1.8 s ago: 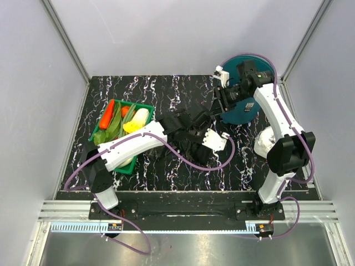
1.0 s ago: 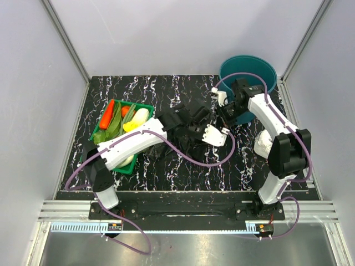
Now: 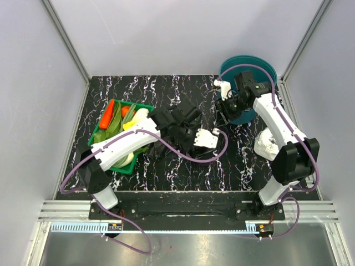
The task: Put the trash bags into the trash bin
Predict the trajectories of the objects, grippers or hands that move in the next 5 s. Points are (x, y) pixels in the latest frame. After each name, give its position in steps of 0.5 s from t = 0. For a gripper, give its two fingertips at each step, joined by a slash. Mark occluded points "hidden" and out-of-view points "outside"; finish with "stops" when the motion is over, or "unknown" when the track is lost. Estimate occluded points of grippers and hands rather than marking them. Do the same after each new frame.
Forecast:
large black trash bag: (192, 141) (192, 141) (192, 142) (194, 142) (194, 142) (194, 143) (194, 143) (194, 143) (193, 140) (190, 135) (188, 134)
robot's left gripper: (190, 140)/(190, 140) (189, 141)/(189, 141) (184, 143)/(184, 143) (184, 147)/(184, 147) (183, 146)/(183, 146) (187, 143)/(187, 143) (186, 143)/(186, 143) (185, 143)/(185, 143) (185, 139)/(184, 140) (186, 107)/(186, 128) (174, 103)/(178, 125)
robot's right gripper: (217, 125)/(222, 122) (205, 129)/(209, 126) (201, 134)/(204, 129) (203, 139)/(204, 133) (199, 131)/(200, 125) (194, 131)/(194, 123) (194, 140)/(192, 132) (192, 141)/(191, 136) (189, 135)/(189, 135) (189, 110)/(189, 110) (191, 107)/(191, 107)

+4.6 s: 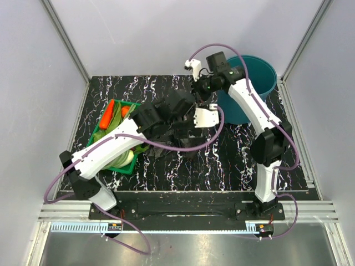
large black trash bag: (189, 134) (188, 133) (188, 133) (188, 132) (188, 130) (188, 133) (189, 129) (191, 116) (192, 123) (192, 129) (193, 127)
robot's left gripper: (185, 105)/(188, 128) (178, 105)/(178, 126) (186, 113)/(183, 127) (189, 112)/(186, 124) (188, 116)/(187, 119) (184, 123)/(184, 123) (176, 121)/(176, 121) (180, 126)/(180, 126) (182, 126)/(182, 126) (183, 131)/(183, 131) (184, 130)/(184, 130)
robot's right gripper: (190, 102)/(190, 102) (191, 108)/(191, 108) (190, 111)/(190, 111) (190, 112)/(190, 112) (190, 111)/(190, 111) (198, 117)/(198, 117) (205, 108)/(205, 108) (203, 86)/(207, 82) (199, 105)/(208, 99) (198, 131)/(206, 128) (208, 130)/(208, 130)

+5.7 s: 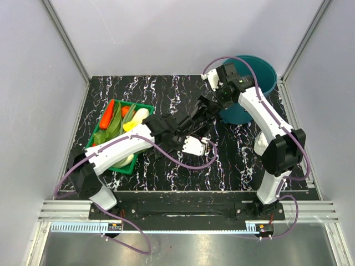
large black trash bag: (194, 122) (194, 124) (194, 124) (194, 120) (198, 121) (196, 123) (193, 122) (193, 122) (191, 121) (184, 117) (181, 114)
robot's left gripper: (173, 142)/(173, 142) (158, 146)/(158, 146) (145, 145)/(145, 145) (146, 145)/(146, 146) (182, 166)/(180, 170) (190, 123)/(191, 136) (197, 93)/(203, 111) (203, 88)/(208, 102) (197, 86)/(197, 86) (189, 82)/(189, 82) (187, 77)/(187, 77)
robot's right gripper: (226, 105)/(226, 105) (234, 102)/(234, 102) (238, 100)/(238, 100) (230, 86)/(230, 86) (217, 86)/(217, 86) (210, 89)/(210, 89) (209, 87)/(209, 87) (208, 88)/(208, 88) (206, 95)/(211, 92) (199, 126)/(204, 122) (184, 132)/(191, 128)

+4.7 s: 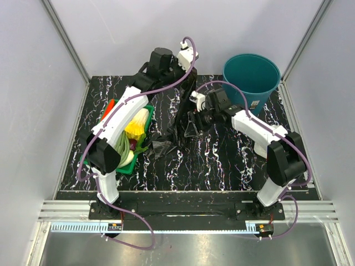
large black trash bag: (181, 115) (180, 114) (180, 113) (180, 113) (189, 98) (193, 81) (200, 88) (209, 101) (209, 95) (210, 91) (208, 91)
robot's left gripper: (187, 78)/(187, 78) (186, 78)/(186, 78) (186, 79)/(186, 79) (186, 79)/(186, 79) (163, 79)/(163, 79) (144, 77)/(144, 77) (141, 91)/(142, 91) (145, 87)/(154, 99) (186, 99)/(192, 114) (185, 93)/(193, 111) (205, 105)/(203, 125)
robot's right gripper: (186, 135)/(192, 131) (183, 137)/(191, 132) (181, 135)/(189, 131) (186, 135)/(186, 135) (214, 99)/(214, 99) (223, 65)/(223, 65) (237, 66)/(237, 66) (230, 74)/(230, 74) (220, 67)/(220, 67) (218, 65)/(218, 65) (214, 66)/(214, 66)

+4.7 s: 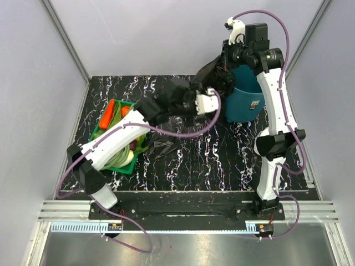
large black trash bag: (210, 90) (207, 91) (204, 93) (201, 94) (202, 97) (206, 98) (207, 101) (207, 99) (205, 100) (204, 100) (201, 100)
robot's left gripper: (196, 97)/(200, 118) (209, 104)/(205, 122) (211, 96)/(207, 108) (206, 104)/(206, 104) (205, 116)/(205, 116) (185, 83)/(192, 101) (187, 92)/(194, 107) (188, 97)/(193, 109) (196, 104)/(198, 115) (202, 110)/(201, 116) (197, 111)/(197, 111)
robot's right gripper: (216, 65)/(216, 65) (212, 67)/(212, 67) (214, 67)/(214, 67) (216, 69)/(216, 69) (219, 69)/(219, 69) (216, 80)/(216, 80) (214, 78)/(214, 78) (213, 72)/(213, 72) (212, 74)/(212, 74) (213, 75)/(213, 75) (213, 78)/(213, 78)

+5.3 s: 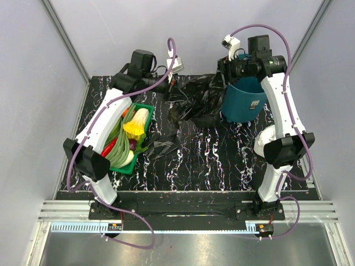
large black trash bag: (200, 100) (187, 103) (183, 105) (183, 105) (181, 107) (186, 75) (200, 31) (199, 109) (187, 14) (188, 39) (177, 57)
robot's left gripper: (188, 98)/(188, 98) (183, 90)/(183, 90) (184, 90)/(184, 90) (182, 93)/(182, 93) (182, 94)/(182, 94) (163, 45)/(163, 45) (170, 54)/(170, 54) (166, 116)/(166, 116) (130, 2)/(130, 2) (162, 47)/(162, 47) (136, 29)/(136, 29)
robot's right gripper: (210, 85)/(217, 81) (211, 88)/(221, 81) (206, 99)/(215, 96) (198, 98)/(207, 97) (193, 101)/(193, 101) (219, 33)/(219, 33) (230, 40)/(230, 40) (221, 98)/(221, 98) (246, 6)/(246, 6) (227, 36)/(227, 36) (229, 82)/(229, 82)

